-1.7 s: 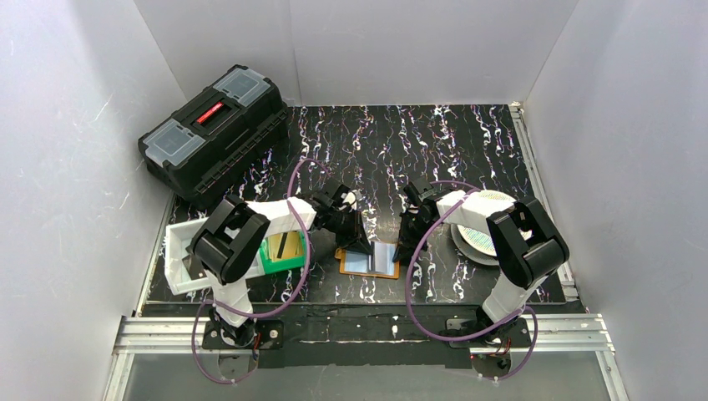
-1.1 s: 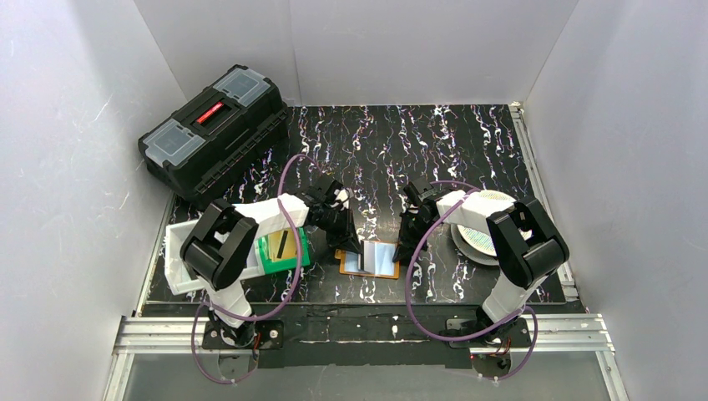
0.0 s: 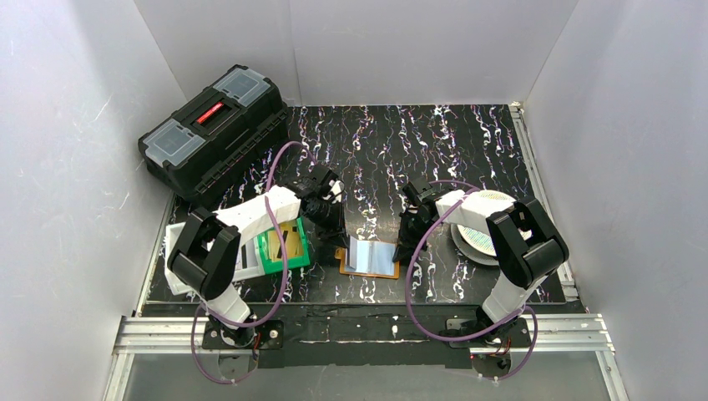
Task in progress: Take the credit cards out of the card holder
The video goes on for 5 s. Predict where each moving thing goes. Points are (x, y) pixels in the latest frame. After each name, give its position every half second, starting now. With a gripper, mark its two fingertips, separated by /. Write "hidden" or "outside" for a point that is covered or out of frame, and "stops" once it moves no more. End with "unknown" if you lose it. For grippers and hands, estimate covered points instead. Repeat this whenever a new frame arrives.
grey credit card with black stripe: (353, 253) (350, 246) (338, 233) hidden hidden hidden (236, 254) (236, 254) hidden hidden hidden
robot's left gripper: (349, 245)/(349, 245) (347, 240)/(347, 240) (337, 224)/(337, 224) (271, 218)/(271, 218) (228, 233)/(228, 233) (232, 238)/(232, 238) (229, 238)/(240, 238) (266, 211)/(282, 209) (336, 234)/(351, 235) (337, 247)/(351, 249) (338, 257)/(342, 257)
robot's right gripper: (394, 260)/(395, 260) (395, 257)/(396, 258) (377, 229)/(404, 238) (375, 226)/(402, 235) (375, 228)/(401, 235) (375, 229)/(402, 236) (375, 229)/(402, 236) (382, 243)/(409, 251) (388, 253)/(414, 263) (386, 253)/(410, 264) (382, 255)/(403, 266)

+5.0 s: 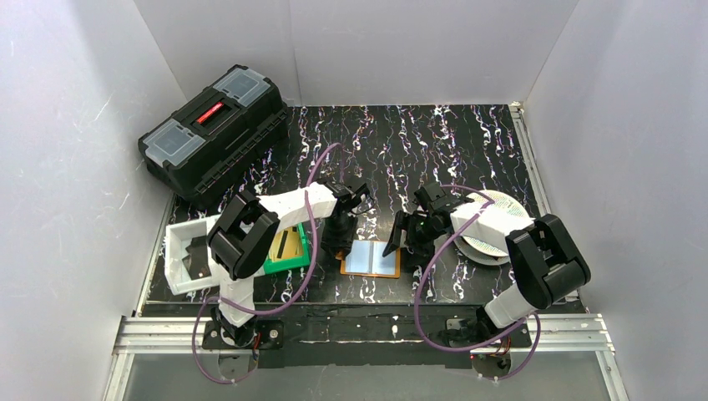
robot's left gripper: (336, 256)/(344, 257) (339, 257)/(340, 257) (340, 258)/(340, 258) (341, 259)/(341, 259) (353, 259)/(353, 259) (362, 260)/(362, 260) (361, 259)/(362, 259) (355, 243)/(362, 244) (358, 249)/(358, 249) (367, 255)/(367, 255) (366, 254)/(366, 254)
robot's right gripper: (384, 254)/(406, 265) (380, 256)/(399, 269) (381, 245)/(398, 259) (374, 237)/(386, 253) (372, 236)/(385, 251) (372, 237)/(386, 252) (381, 251)/(383, 253) (382, 253)/(383, 254) (382, 253)/(382, 254) (381, 254)/(382, 254) (382, 228)/(385, 230)

